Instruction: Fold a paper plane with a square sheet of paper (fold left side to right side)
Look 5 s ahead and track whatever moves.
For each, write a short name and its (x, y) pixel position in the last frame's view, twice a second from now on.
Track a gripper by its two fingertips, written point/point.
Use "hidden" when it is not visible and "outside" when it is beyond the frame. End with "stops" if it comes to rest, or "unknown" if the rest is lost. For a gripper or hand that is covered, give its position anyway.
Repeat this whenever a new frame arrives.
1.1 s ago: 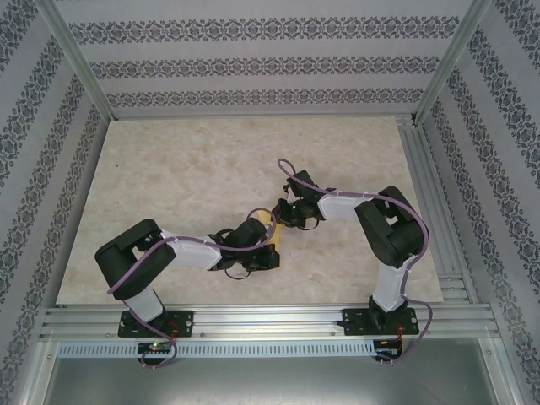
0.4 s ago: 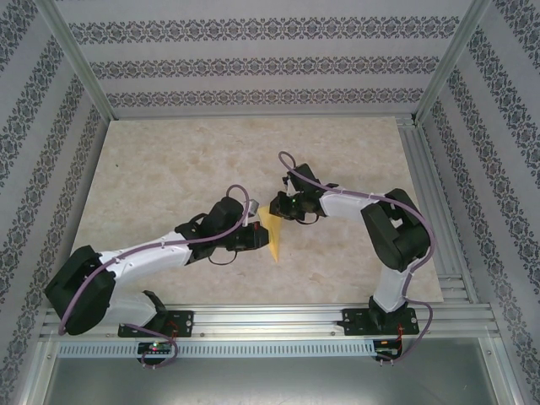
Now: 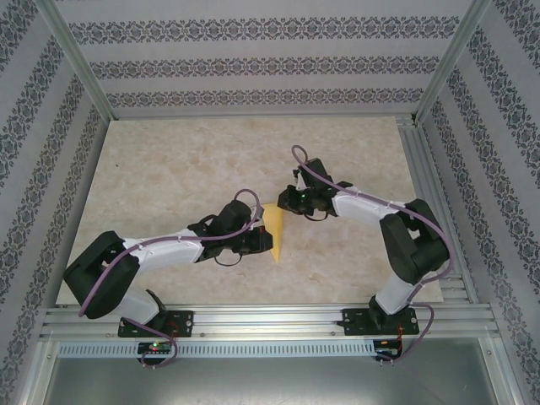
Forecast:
yellow paper plane: (272, 229) (272, 229) (272, 229) (272, 229) (275, 229) (287, 227) (298, 227) (301, 227) (304, 226) (308, 225) (308, 185)
robot's left gripper: (272, 245)/(273, 244) (244, 229)/(249, 227) (190, 235)/(203, 228) (182, 242)/(195, 234) (181, 242)/(195, 234) (182, 243)/(196, 234) (184, 240)/(200, 232) (184, 240)/(201, 231) (184, 240)/(201, 231) (181, 235)/(205, 224) (177, 225)/(205, 215)
robot's right gripper: (278, 205)/(281, 206) (284, 219)/(292, 220) (259, 238)/(271, 234) (263, 240)/(275, 234) (269, 239)/(277, 235) (284, 237)/(284, 237) (297, 231)/(297, 231) (295, 236)/(299, 235) (301, 235)/(307, 235) (306, 234)/(308, 234) (309, 194)/(310, 194)

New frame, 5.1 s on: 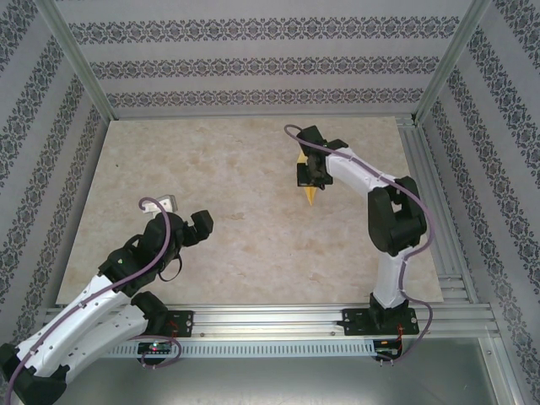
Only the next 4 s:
yellow paper plane: (308, 175) (307, 161) stops
robot's left gripper: (176, 225)/(205, 216) (179, 226)/(209, 218) (180, 227)/(210, 219) (182, 228)/(212, 220) (182, 224)/(213, 217) (161, 203)/(194, 193) (143, 205)/(175, 199) (159, 191)/(189, 191) (159, 186)/(188, 186)
robot's right gripper: (309, 183)/(309, 183) (305, 167)/(305, 167) (307, 170)/(310, 170) (307, 170)/(313, 170) (312, 157)/(323, 156) (349, 189)/(375, 192) (366, 195)/(396, 203) (359, 176)/(389, 180) (359, 177)/(388, 180)

